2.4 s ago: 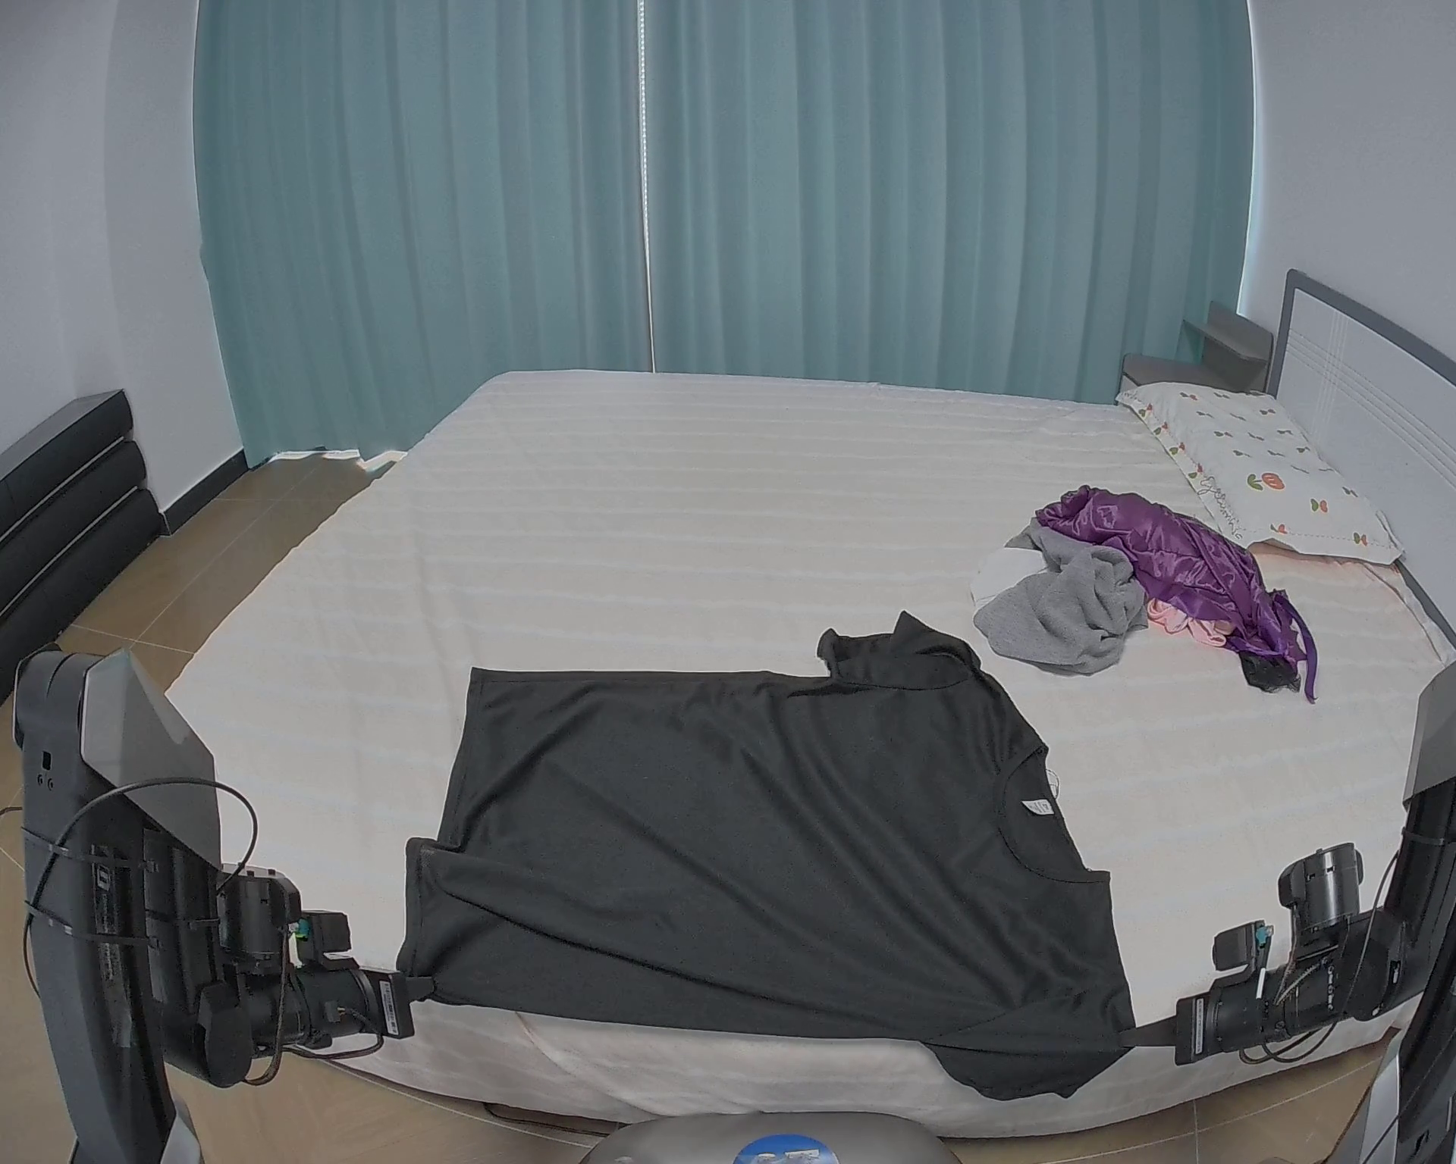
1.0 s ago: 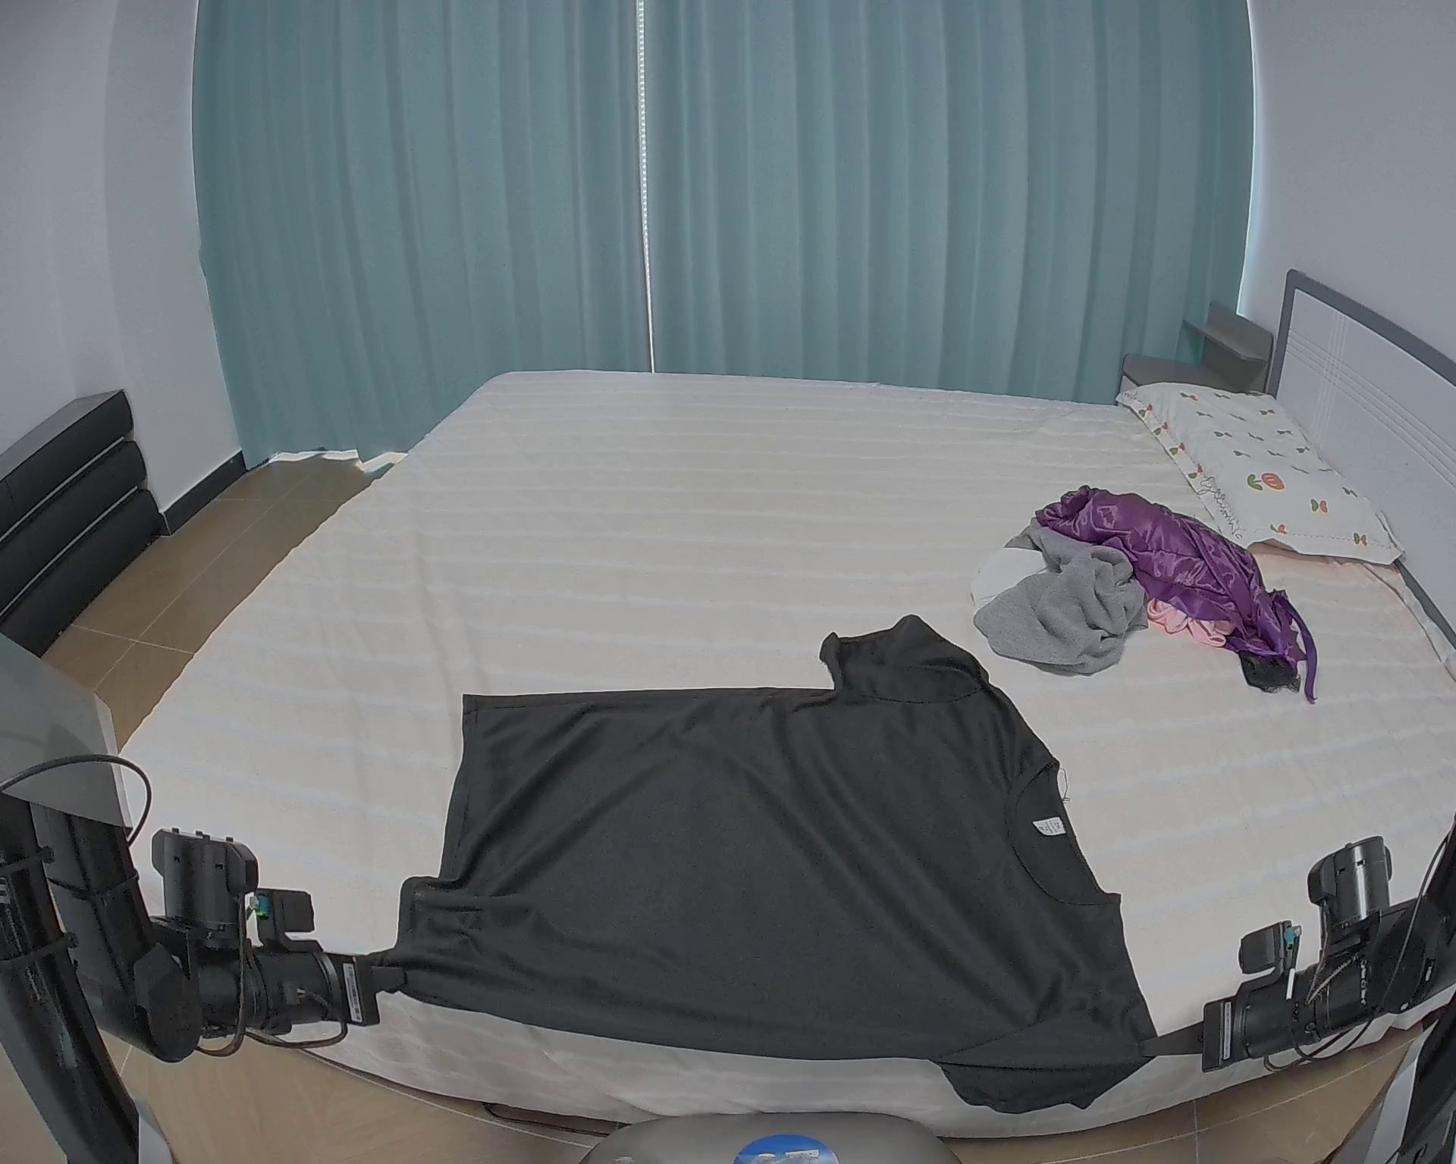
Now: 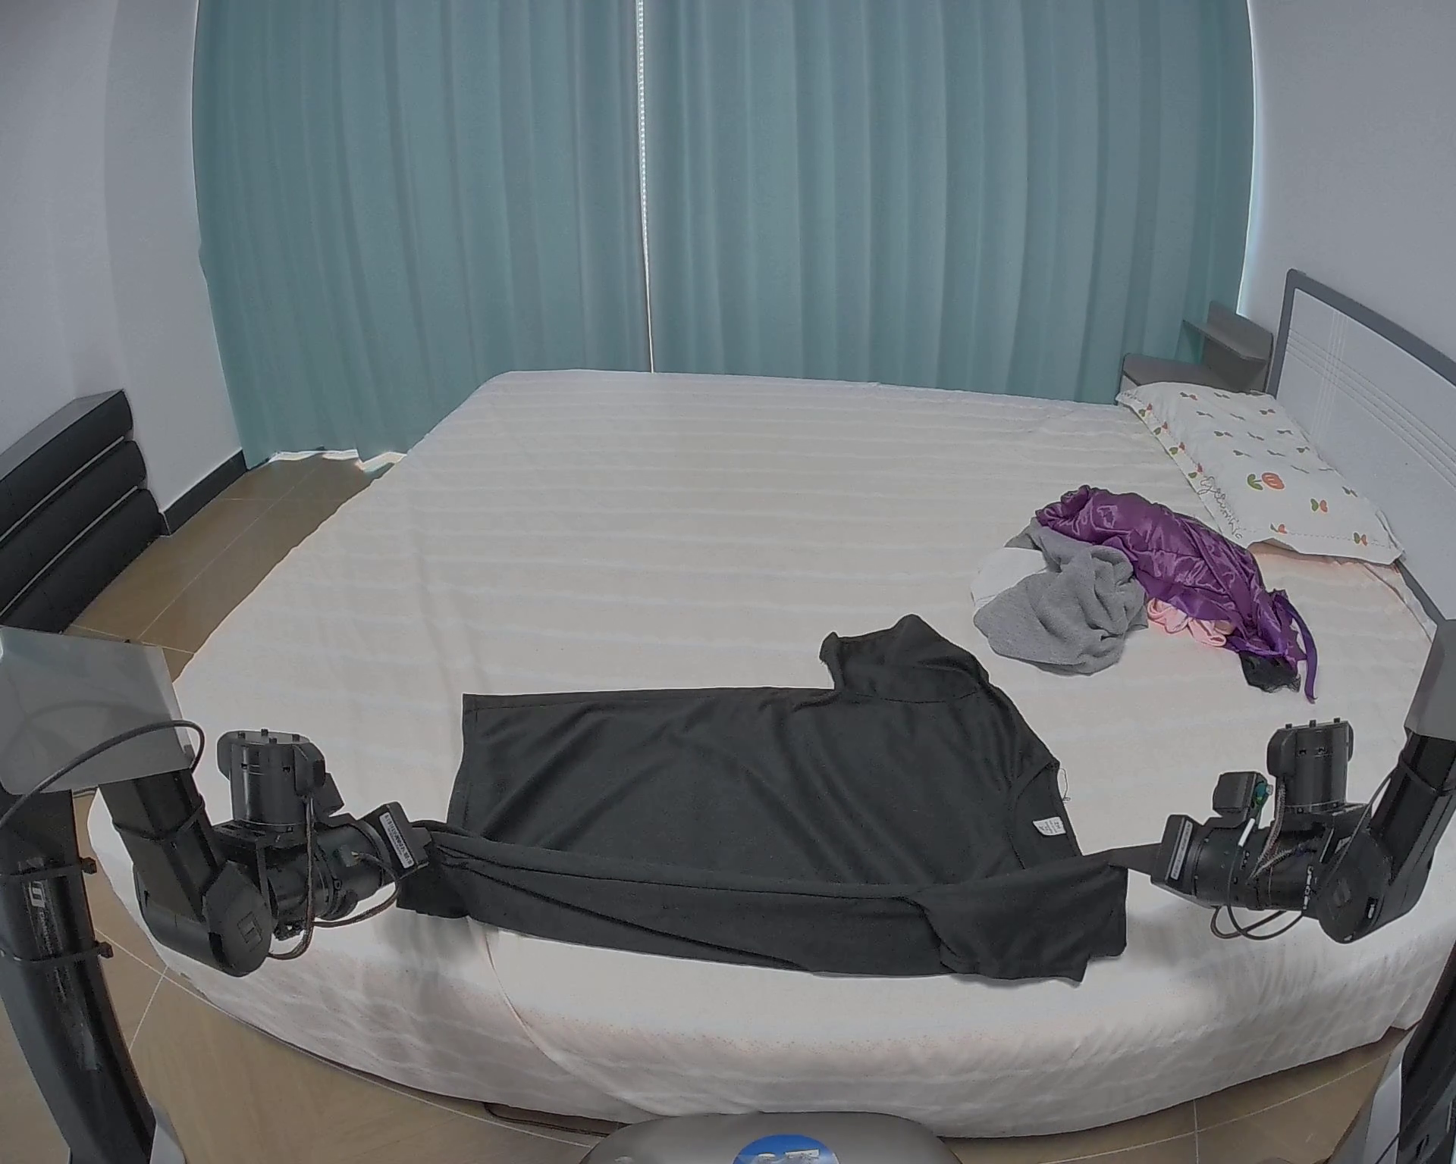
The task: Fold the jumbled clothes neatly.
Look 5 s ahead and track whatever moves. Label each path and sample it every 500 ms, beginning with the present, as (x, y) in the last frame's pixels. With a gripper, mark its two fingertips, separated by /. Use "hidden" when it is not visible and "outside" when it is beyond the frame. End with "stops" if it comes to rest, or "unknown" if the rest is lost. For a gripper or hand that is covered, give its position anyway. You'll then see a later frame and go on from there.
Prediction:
black T-shirt: (783, 827) (783, 821) (783, 821) (783, 826) (781, 847) (778, 875) (778, 875) (778, 875) (778, 875) (775, 882) (773, 887)
robot's left gripper: (418, 836)/(423, 833) (431, 831)/(435, 828) (419, 851)/(471, 815) (403, 837)/(459, 775) (393, 849)/(448, 783) (386, 825)/(438, 756) (393, 886)/(457, 818) (393, 924)/(465, 861) (367, 859)/(420, 781) (361, 851)/(410, 772) (384, 781)/(436, 707)
robot's right gripper: (1115, 859)/(1118, 860) (1090, 834)/(1094, 835) (1047, 823)/(1098, 859) (1065, 799)/(1102, 867) (1060, 808)/(1096, 876) (1057, 815)/(1093, 883) stops

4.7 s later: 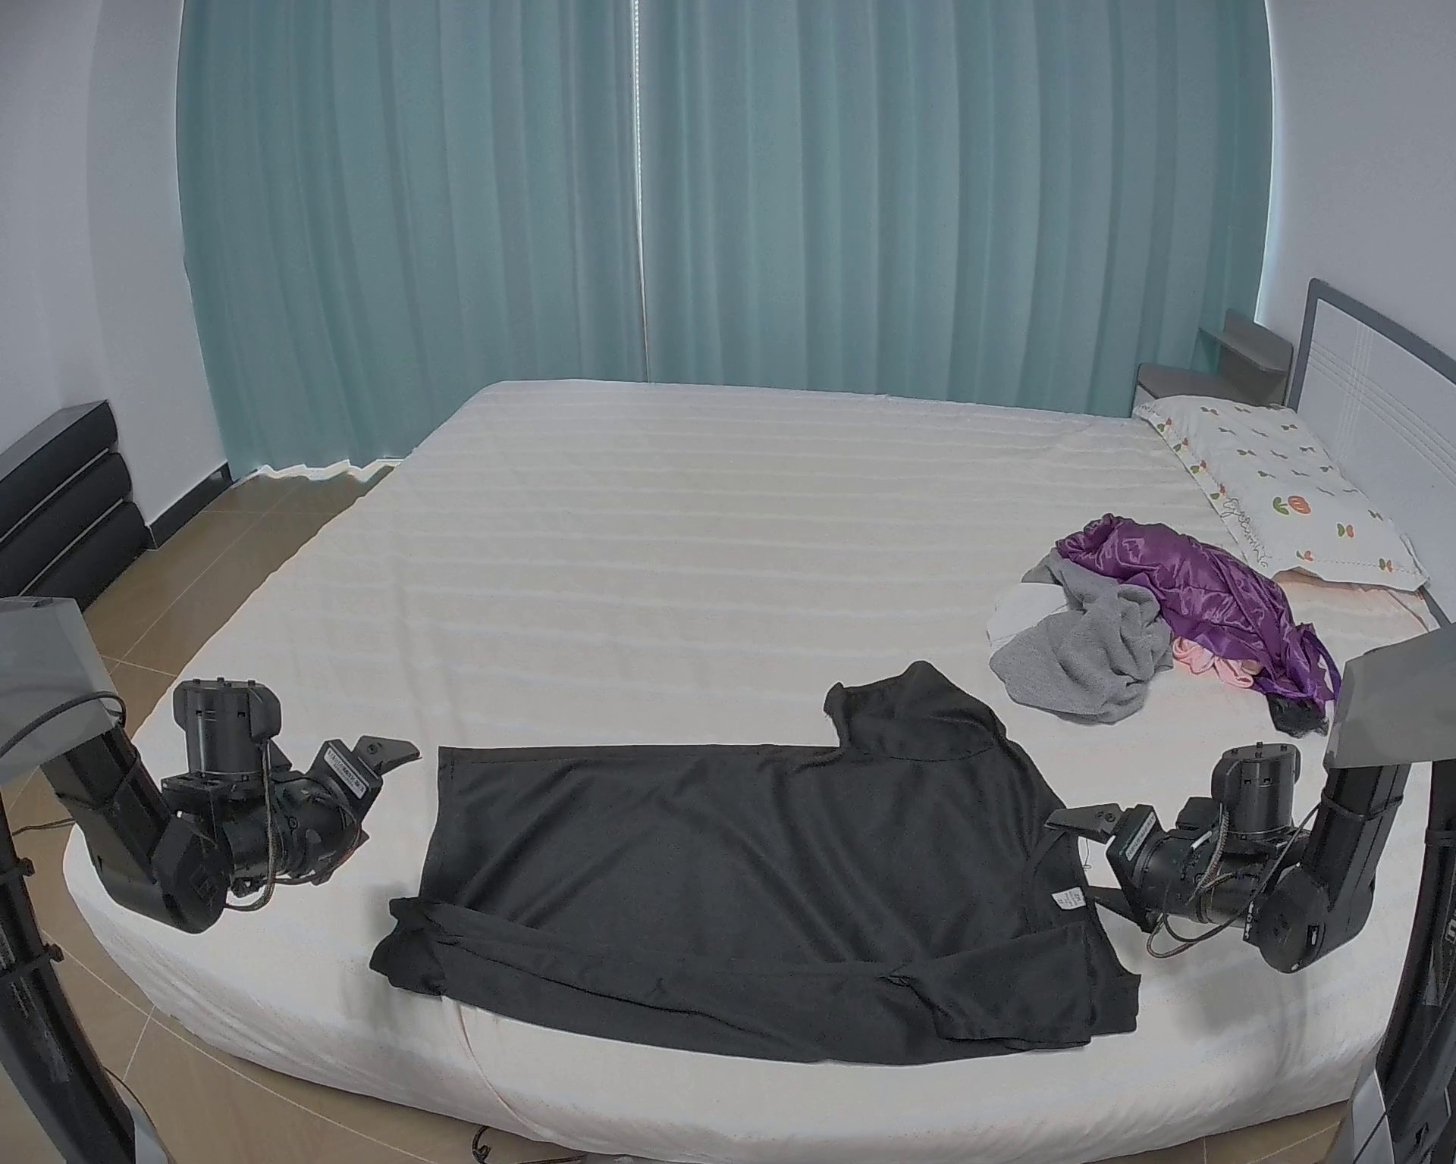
black T-shirt: (773, 887) (773, 887) (773, 887) (773, 887) (773, 884) (767, 878) (760, 863) stops
robot's left gripper: (364, 832)/(413, 753) (408, 747)/(459, 679) (429, 734)/(490, 686) (447, 749)/(488, 718) (454, 721)/(458, 718) (428, 701)/(431, 698) (423, 690)/(427, 687) (439, 666)/(442, 664) (459, 687)/(463, 685) (412, 726)/(472, 678) (371, 770)/(430, 710)
robot's right gripper: (1053, 821)/(1091, 890) (1052, 823)/(1091, 891) (1050, 826)/(1089, 893) (1049, 810)/(1088, 877) (1013, 728)/(1061, 785) (960, 688)/(1022, 727) (995, 698)/(999, 701) (1030, 666)/(1034, 669) (1025, 680)/(1030, 683) (1019, 664)/(1074, 713) (1055, 751)/(1106, 813)

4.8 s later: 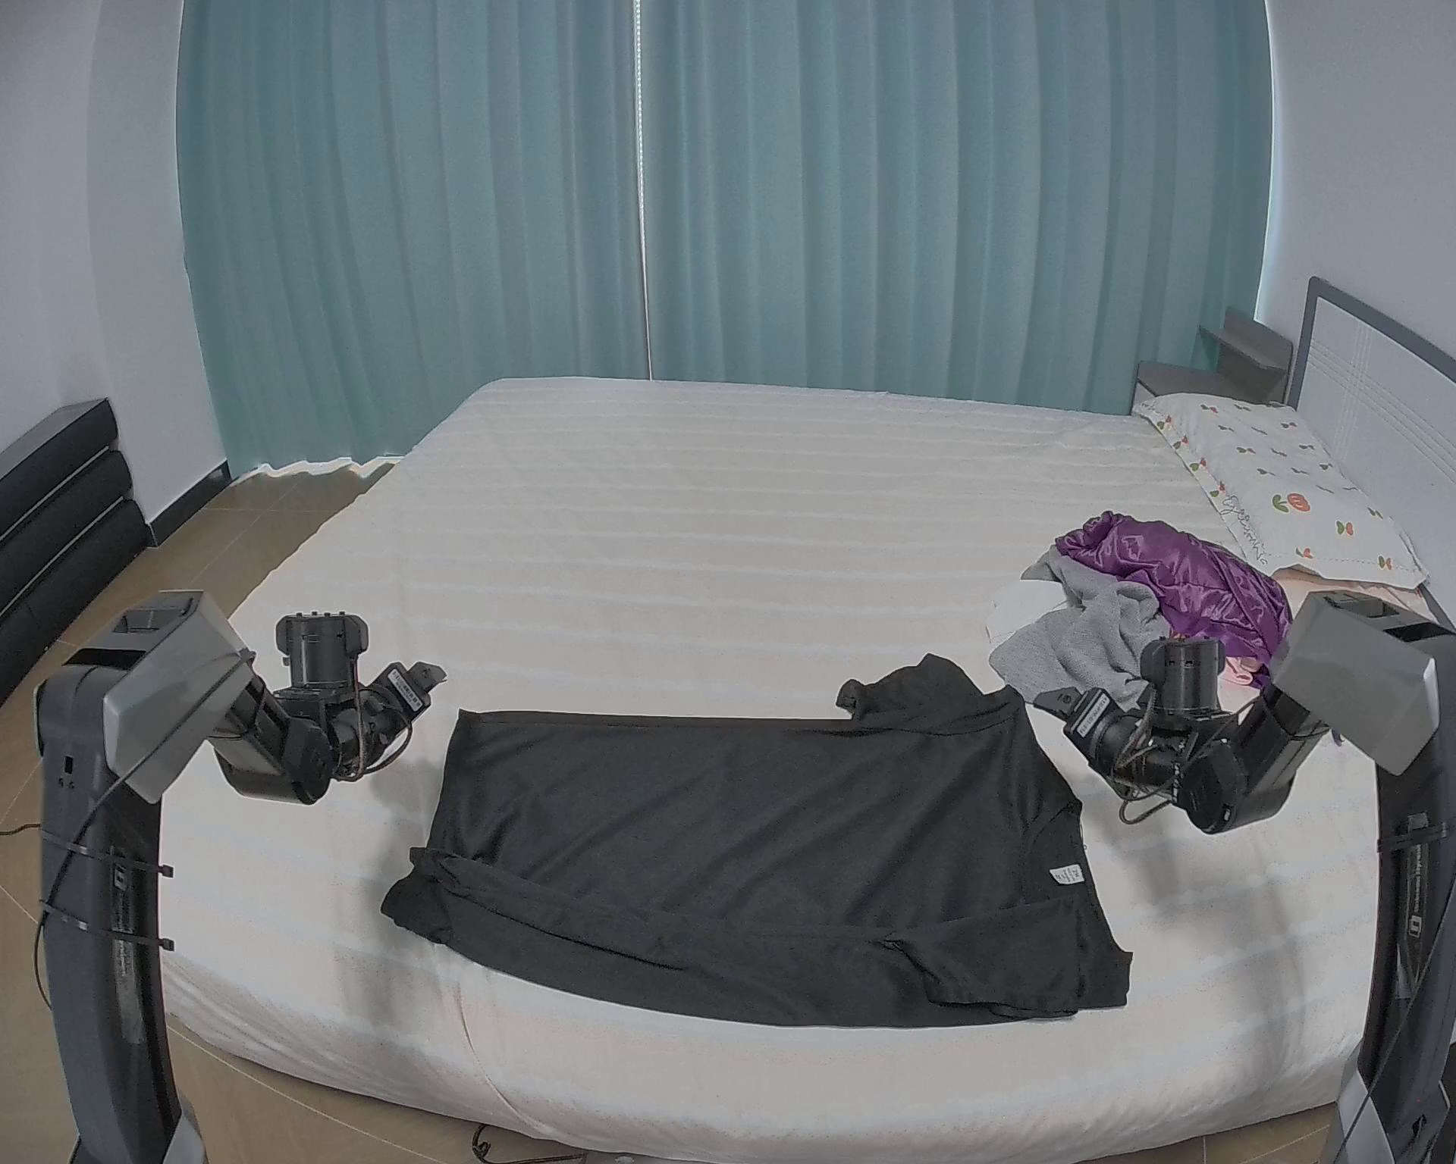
robot's left gripper: (382, 731)/(440, 675) (380, 844)/(445, 784) (408, 848)/(456, 810) (412, 829)/(416, 826) (375, 860)/(379, 856) (366, 869)/(371, 865) (365, 866)/(369, 862) (353, 870)/(357, 867) (344, 879)/(348, 876) (332, 886)/(336, 882) (310, 905)/(314, 902)
robot's right gripper: (1041, 704)/(1093, 762) (1075, 809)/(1124, 876) (1078, 827)/(1127, 893) (1065, 843)/(1117, 906) (1041, 864)/(1097, 923) (1015, 859)/(1081, 899) (1053, 896)/(1062, 900) (1091, 890)/(1094, 892) (1140, 890)/(1142, 893) (1169, 891)/(1171, 893) (1173, 918)/(1175, 920)

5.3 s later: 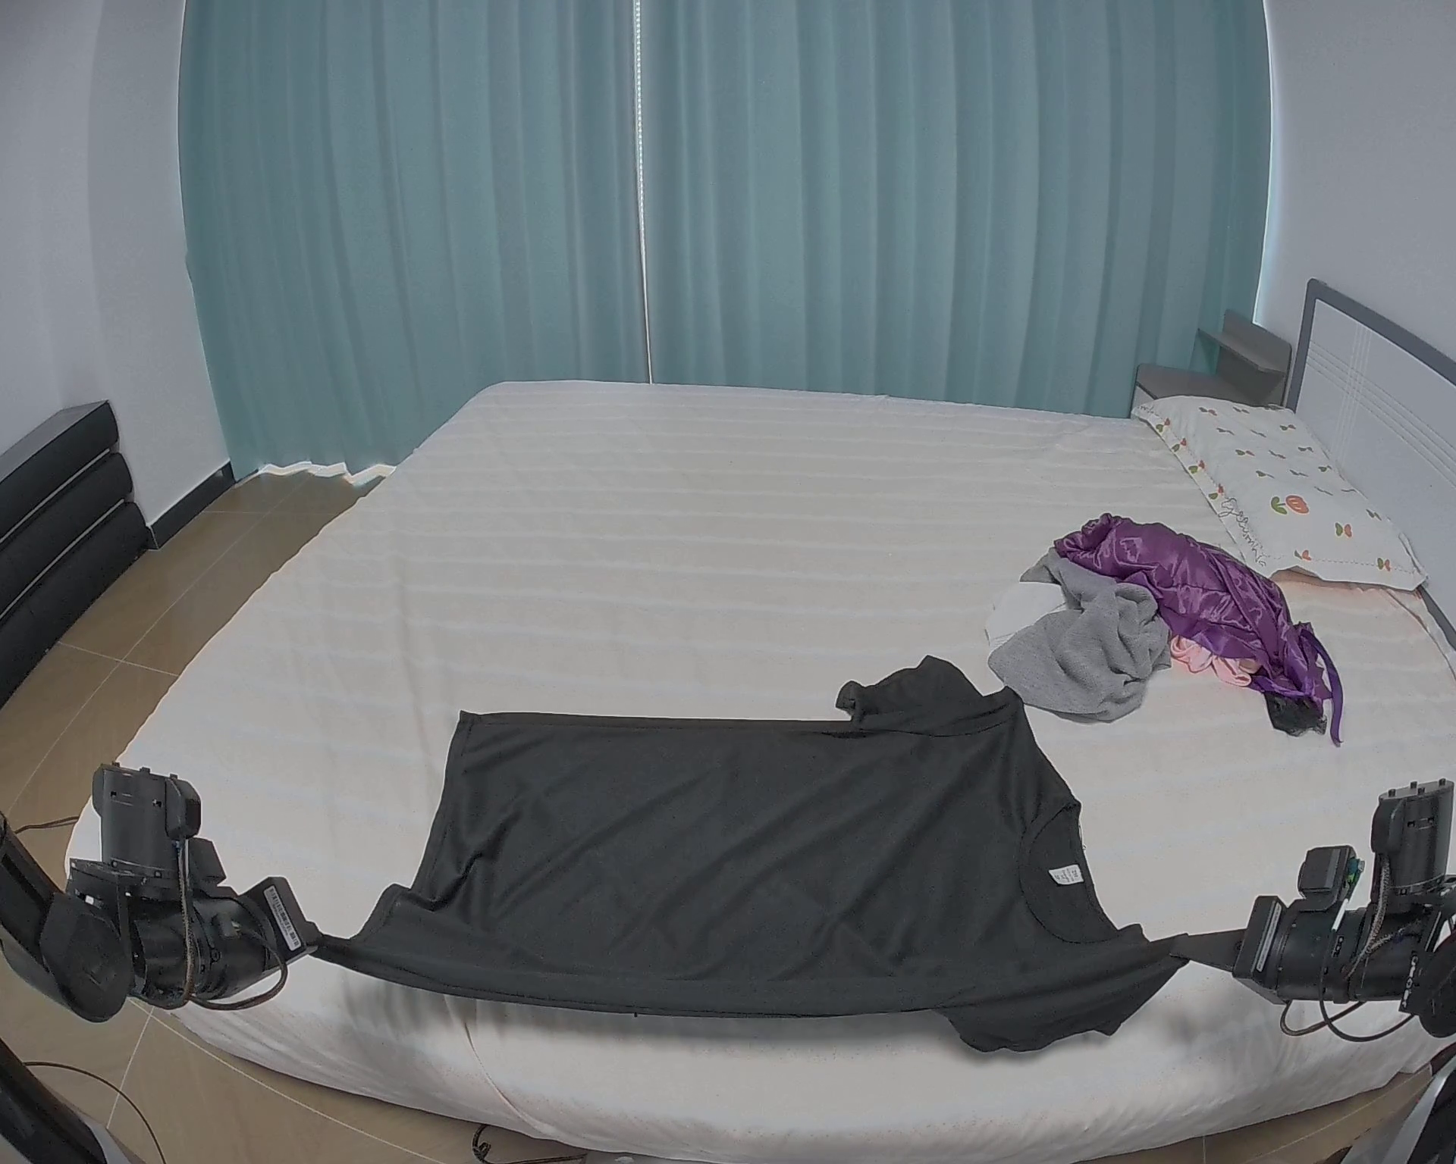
black T-shirt: (771, 864) (771, 885) (771, 906) (771, 928) (773, 948) (783, 912) stops
robot's left gripper: (310, 931)/(314, 928) (304, 989)/(309, 988) (297, 1016)/(302, 1015) (286, 1036)/(291, 1035) (275, 1052)/(280, 1052) (272, 969)/(278, 968) (302, 935)/(307, 934) (331, 932)/(336, 931) (335, 927)/(341, 926) (359, 920)/(364, 919) (383, 918)/(388, 917)
robot's right gripper: (1178, 946)/(1181, 948) (1186, 995)/(1189, 996) (1201, 1013)/(1204, 1014) (1210, 1046)/(1213, 1046) (1226, 1056)/(1229, 1056) (1225, 990)/(1228, 990) (1205, 970)/(1209, 971) (1191, 962)/(1195, 963) (1177, 943)/(1181, 944) (1151, 926)/(1154, 927) (1127, 912)/(1131, 913)

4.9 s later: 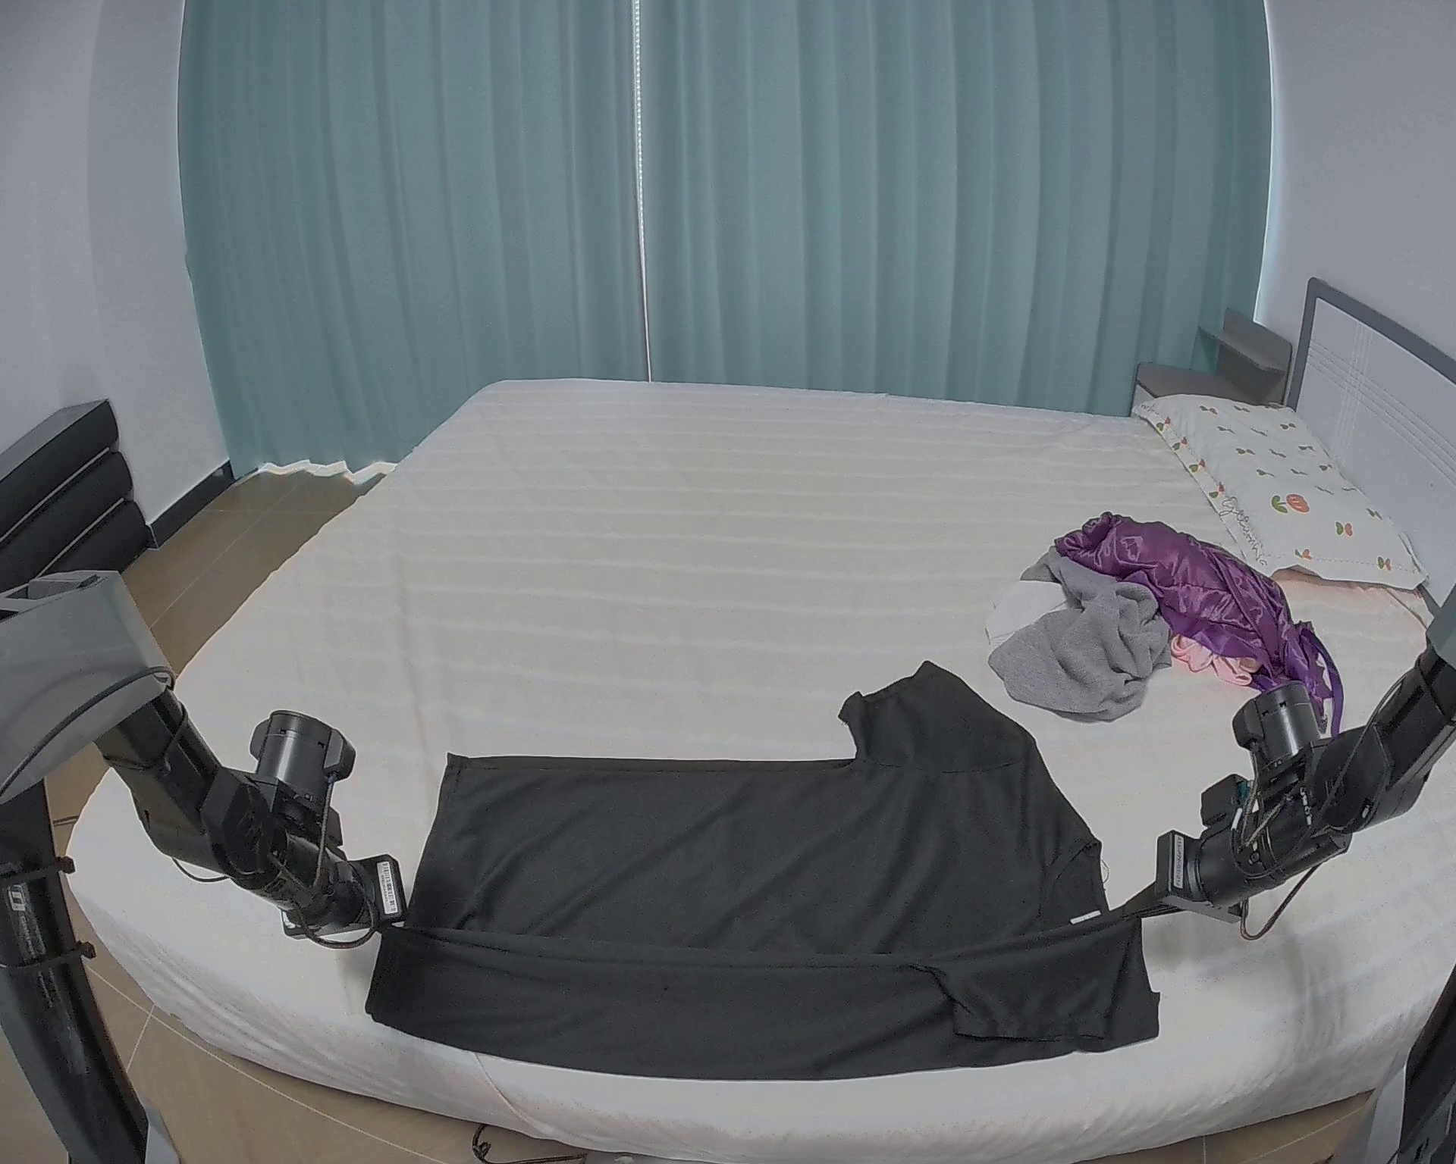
robot's left gripper: (379, 918)/(385, 917) (395, 913)/(400, 911) (355, 918)/(444, 893) (347, 863)/(429, 823) (413, 754)/(483, 704) (441, 761)/(506, 715) (454, 741)/(457, 738) (442, 725)/(445, 722) stops
robot's right gripper: (1130, 913)/(1134, 914) (1117, 909)/(1121, 910) (1073, 891)/(1144, 917) (1048, 775)/(1107, 831) (1039, 751)/(1076, 824) (1030, 789)/(1064, 858) (1028, 798)/(1063, 867) (1025, 783)/(1061, 850) (994, 700)/(1052, 748) (972, 693)/(1037, 724) (994, 715)/(1014, 726)

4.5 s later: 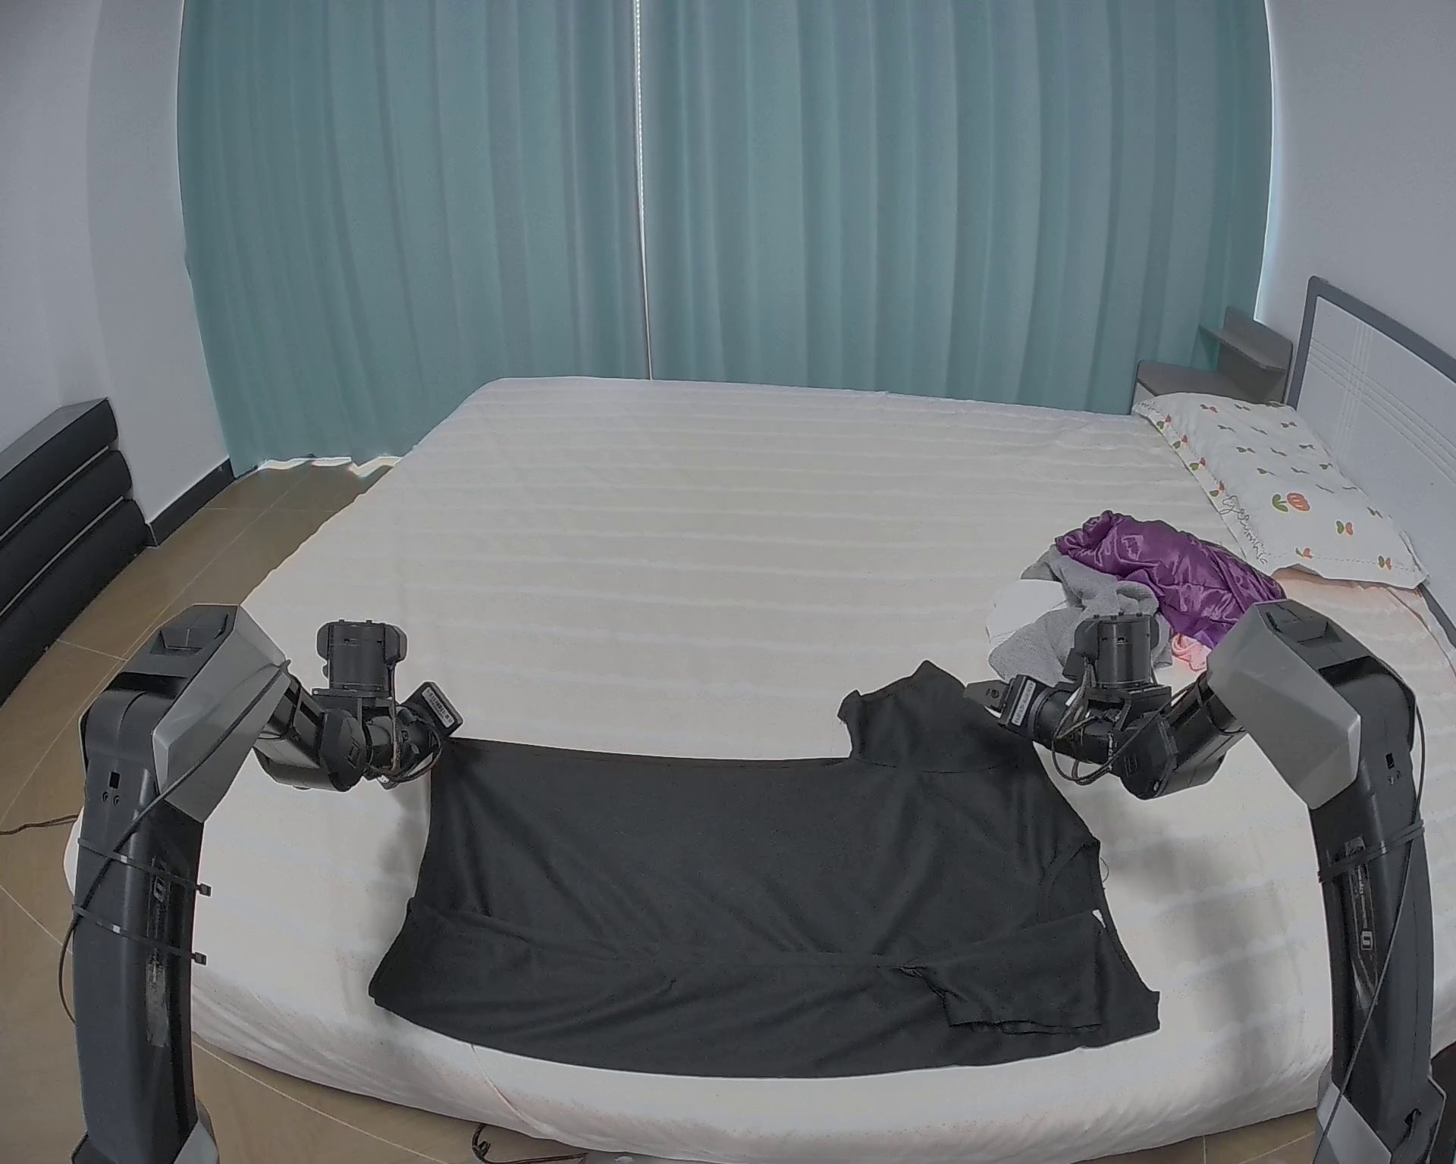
black T-shirt: (771, 898) (770, 897) (769, 896) (767, 889) (764, 887) (764, 898) (764, 919) (767, 939) stops
robot's left gripper: (438, 731)/(441, 727) (438, 730)/(441, 727) (436, 724)/(439, 721) (428, 717)/(431, 714) (423, 713)/(426, 710) (416, 725)/(419, 722) (408, 756)/(411, 753) (399, 819)/(403, 816) (407, 863)/(411, 860) (369, 880)/(438, 831) (397, 810)/(462, 760)
robot's right gripper: (972, 693)/(1037, 724) (994, 715)/(1014, 726) (1015, 707)/(1018, 710) (1037, 686)/(1040, 689) (1049, 695)/(1052, 698) (1063, 727)/(1066, 729) (1091, 773)/(1094, 775) (1095, 847)/(1097, 849) (1087, 896)/(1090, 897) (1063, 837)/(1115, 874) (1054, 790)/(1094, 845)

